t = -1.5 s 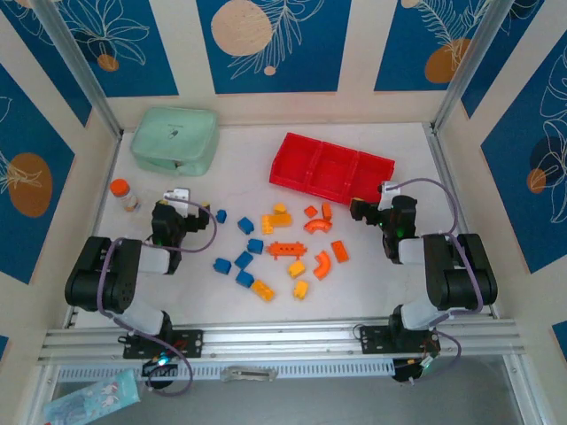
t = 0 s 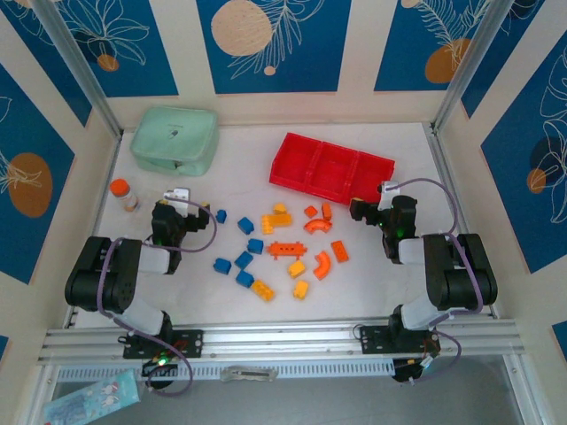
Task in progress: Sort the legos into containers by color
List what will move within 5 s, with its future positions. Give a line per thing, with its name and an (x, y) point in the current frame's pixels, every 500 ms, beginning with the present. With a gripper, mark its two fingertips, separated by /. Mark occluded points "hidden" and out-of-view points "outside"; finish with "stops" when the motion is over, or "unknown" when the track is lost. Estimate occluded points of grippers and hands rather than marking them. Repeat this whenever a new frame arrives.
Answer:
robot's left gripper: (171, 201)/(201, 204) (164, 199)/(195, 200) (152, 198)/(185, 193) (160, 213)/(188, 202) (189, 231)/(214, 224) (218, 248)/(243, 245) (219, 248)/(245, 245) (215, 249)/(242, 245) (214, 250)/(242, 246) (213, 244)/(241, 241) (211, 226)/(242, 225)
robot's right gripper: (358, 200)/(386, 199) (359, 199)/(387, 198) (382, 181)/(409, 191) (373, 201)/(397, 216) (340, 229)/(369, 236) (306, 265)/(336, 260) (287, 269)/(310, 257) (289, 268)/(305, 259) (291, 269)/(302, 262) (285, 249)/(296, 242) (288, 180)/(299, 176)

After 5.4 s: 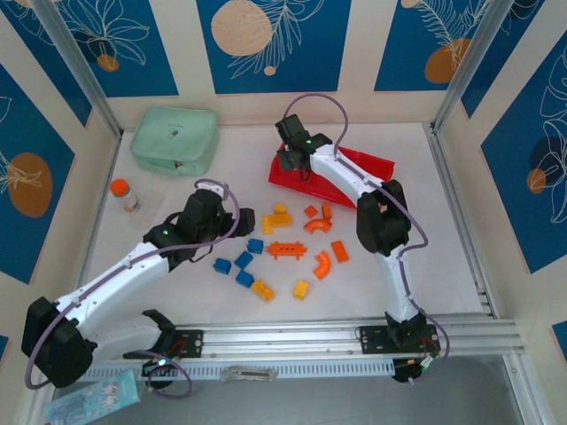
yellow lego brick: (282, 220) (282, 220) (282, 220) (282, 220) (282, 220) (282, 219) (283, 216) hidden (294, 165) hidden (294, 166)
robot's left gripper: (217, 215)/(248, 214) (216, 212)/(246, 210) (210, 229)/(240, 227) (206, 238)/(235, 234) (206, 238)/(235, 235) (206, 239)/(235, 236) (206, 239)/(235, 236) (216, 224)/(246, 222) (223, 216)/(253, 213) (217, 216)/(246, 213) (207, 234)/(236, 229)
robot's right gripper: (289, 162)/(300, 158) (283, 168)/(303, 161) (279, 207)/(304, 202) (274, 216)/(300, 215) (272, 219)/(294, 218) (273, 221)/(292, 220) (277, 211)/(295, 210) (287, 160)/(305, 160) (287, 149)/(310, 148) (275, 184)/(299, 180) (269, 207)/(293, 204)

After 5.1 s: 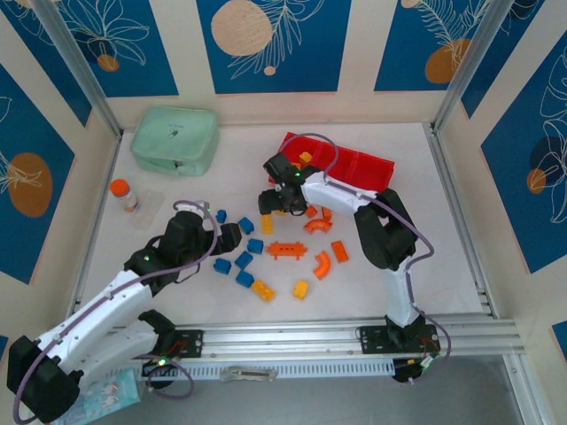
small yellow lego block: (280, 209) (281, 209) (283, 207) (283, 199) (283, 192) hidden hidden (287, 162) stops
robot's left gripper: (206, 234)/(235, 229) (205, 235)/(234, 229) (205, 235)/(234, 229) (205, 235)/(234, 229) (207, 234)/(236, 228) (215, 222)/(244, 217) (213, 223)/(241, 219) (203, 239)/(231, 235) (200, 247)/(228, 242) stops
robot's right gripper: (269, 208)/(292, 205) (274, 207)/(291, 205) (275, 206)/(289, 204) (277, 207)/(287, 205) (278, 178)/(287, 177) (285, 151)/(302, 150) (278, 177)/(300, 173) (271, 223)/(295, 218) (263, 234)/(284, 230) (263, 227)/(277, 225) (267, 227)/(276, 225)

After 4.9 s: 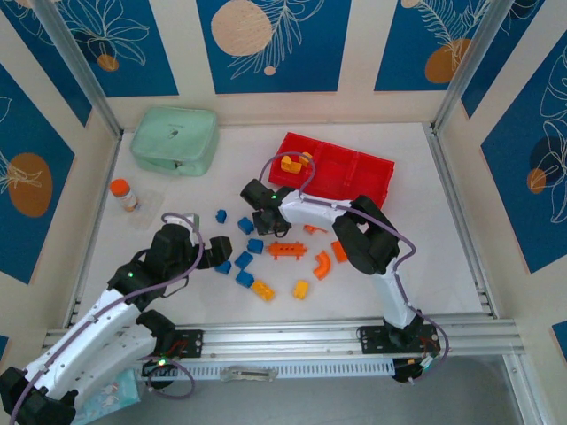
yellow lego block: (301, 290) (301, 290) (301, 290) (301, 290) (301, 290) (301, 290) (301, 290) (301, 290) hidden hidden (295, 160)
robot's left gripper: (198, 247)/(226, 242) (199, 242)/(228, 238) (211, 225)/(240, 221) (215, 219)/(244, 215) (217, 230)/(244, 227) (219, 250)/(243, 247) (225, 255)/(250, 253) (225, 254)/(250, 251) (223, 245)/(250, 244) (223, 228)/(252, 228) (227, 218)/(256, 217)
robot's right gripper: (267, 227)/(276, 225) (272, 206)/(281, 204) (288, 151)/(299, 151) (286, 164)/(305, 162) (284, 210)/(309, 207) (289, 265)/(316, 261) (294, 284)/(317, 284) (297, 285)/(308, 285) (294, 260)/(303, 260) (290, 185)/(299, 185) (288, 149)/(301, 149)

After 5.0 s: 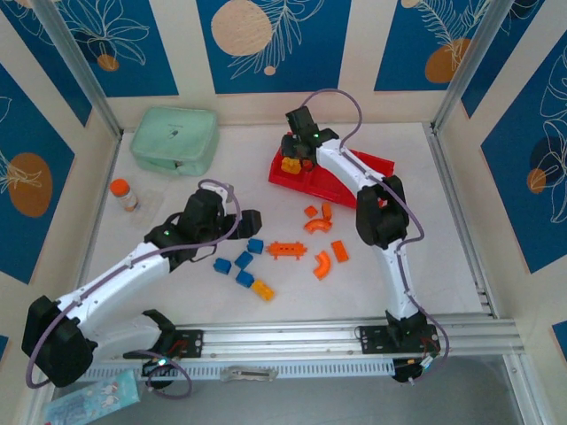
long yellow lego brick: (262, 290) (262, 290) (262, 290) hidden hidden hidden hidden hidden hidden hidden (289, 158)
robot's left gripper: (227, 218)/(256, 217) (227, 216)/(255, 214) (215, 231)/(242, 229) (200, 250)/(228, 246) (197, 257)/(225, 252) (196, 257)/(224, 253) (197, 256)/(225, 252) (205, 240)/(234, 236) (218, 218)/(247, 215) (224, 213)/(251, 210) (220, 211)/(247, 208)
robot's right gripper: (288, 149)/(301, 150) (281, 159)/(303, 158) (271, 214)/(294, 207) (263, 276)/(284, 261) (257, 297)/(275, 280) (261, 293)/(272, 281) (264, 280)/(272, 273) (281, 200)/(290, 197) (288, 161)/(296, 160) (288, 147)/(305, 145) (282, 173)/(304, 168)

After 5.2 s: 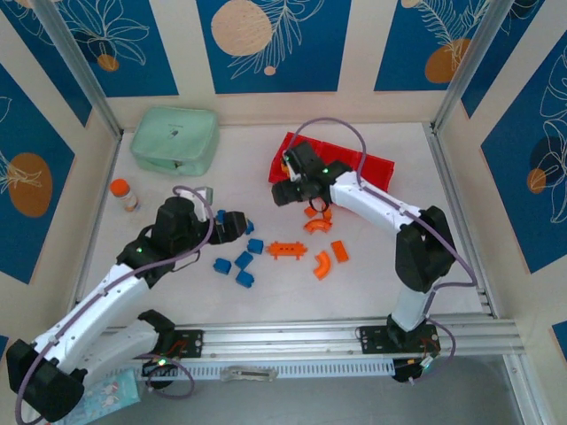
orange lego chassis piece: (286, 250) (286, 250) (286, 248) (287, 242) (289, 237) (290, 236) (306, 210) (327, 175) (331, 173) hidden (333, 172)
robot's left gripper: (217, 221)/(243, 217) (209, 237)/(235, 233) (208, 243)/(233, 237) (207, 243)/(233, 237) (207, 243)/(233, 238) (208, 243)/(234, 237) (215, 234)/(240, 228) (232, 218)/(256, 213) (241, 207)/(266, 204) (248, 215)/(272, 214) (262, 228)/(288, 229)
robot's right gripper: (281, 196)/(304, 189) (288, 255)/(311, 240) (290, 259)/(314, 242) (288, 243)/(309, 232) (287, 240)/(300, 232) (288, 239)/(296, 235) (300, 214)/(308, 212) (327, 168)/(335, 169) (325, 161)/(341, 162) (317, 186)/(338, 186) (324, 209)/(342, 209)

